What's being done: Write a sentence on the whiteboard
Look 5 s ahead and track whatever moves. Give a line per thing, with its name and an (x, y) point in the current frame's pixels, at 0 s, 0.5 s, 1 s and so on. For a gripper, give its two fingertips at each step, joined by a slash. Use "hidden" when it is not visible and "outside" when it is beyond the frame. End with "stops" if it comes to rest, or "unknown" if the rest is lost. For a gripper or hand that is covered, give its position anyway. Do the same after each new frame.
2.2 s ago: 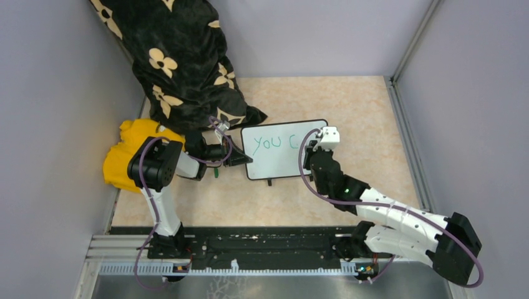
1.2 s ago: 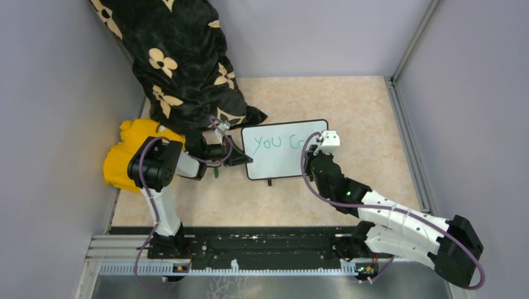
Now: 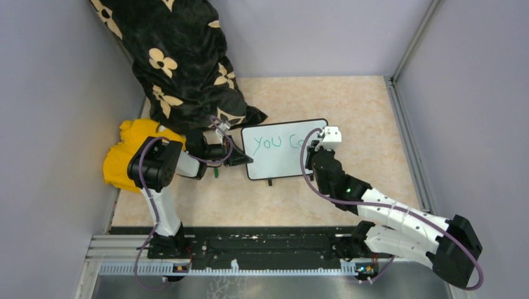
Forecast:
green marker: (310, 148) (314, 149) (315, 147) (316, 146) (316, 146) (316, 146) (318, 145) (320, 145) (321, 146) (321, 147) (316, 146)
robot's right gripper: (310, 146)/(312, 146) (312, 149)/(315, 149) (314, 144)/(316, 144) (313, 144)/(316, 144) (316, 149)/(318, 149) (315, 148)/(317, 148) (319, 142)/(321, 142) (320, 142)/(322, 143) (321, 147)/(323, 147) (320, 146)/(323, 146) (312, 145)/(315, 145)

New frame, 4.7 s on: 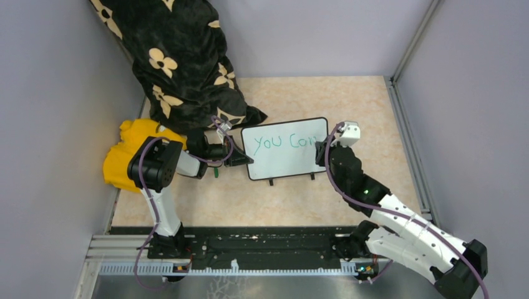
green marker: (319, 145) (313, 146) (312, 144) (313, 144) (313, 144) (316, 148) (313, 149) (297, 153) (282, 161) (275, 165) (272, 165)
robot's right gripper: (318, 142)/(321, 142) (312, 145)/(314, 145) (310, 144)/(312, 144) (310, 144)/(312, 144) (311, 144)/(313, 144) (313, 148)/(315, 149) (313, 150)/(316, 150) (295, 148)/(298, 148) (280, 159)/(282, 158) (272, 164)/(274, 164) (273, 165)/(275, 164)

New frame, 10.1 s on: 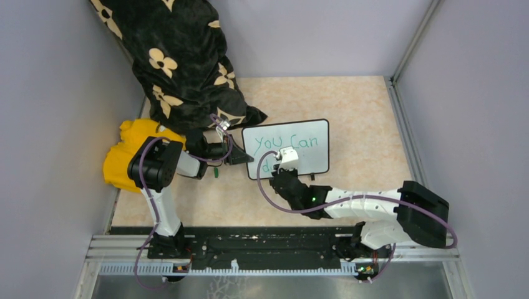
green marker: (274, 172) (276, 171) (278, 170) (276, 169) (272, 168) (286, 164) (290, 166) (290, 166) (289, 167) (291, 168) (294, 170)
robot's right gripper: (276, 173)/(278, 172) (280, 173)/(282, 172) (281, 171)/(284, 170) (279, 169)/(281, 168) (274, 169)/(276, 168) (283, 161)/(286, 160) (290, 165)/(292, 165) (290, 165)/(293, 164) (290, 165)/(293, 165) (291, 170)/(293, 169) (293, 171)/(296, 170)

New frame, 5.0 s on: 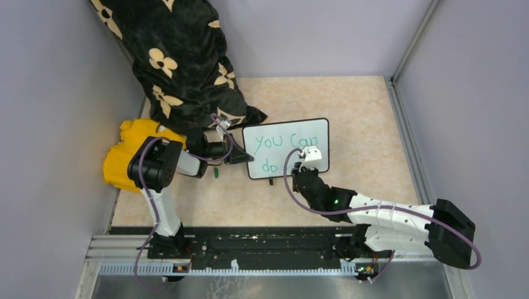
robot's right gripper: (293, 171)/(296, 170) (290, 169)/(292, 169) (289, 169)/(292, 169) (289, 168)/(291, 168) (293, 168)/(295, 167) (295, 165)/(298, 164) (295, 161)/(297, 160) (295, 160)/(297, 160) (297, 166)/(299, 165) (297, 173)/(300, 172) (297, 170)/(300, 170)

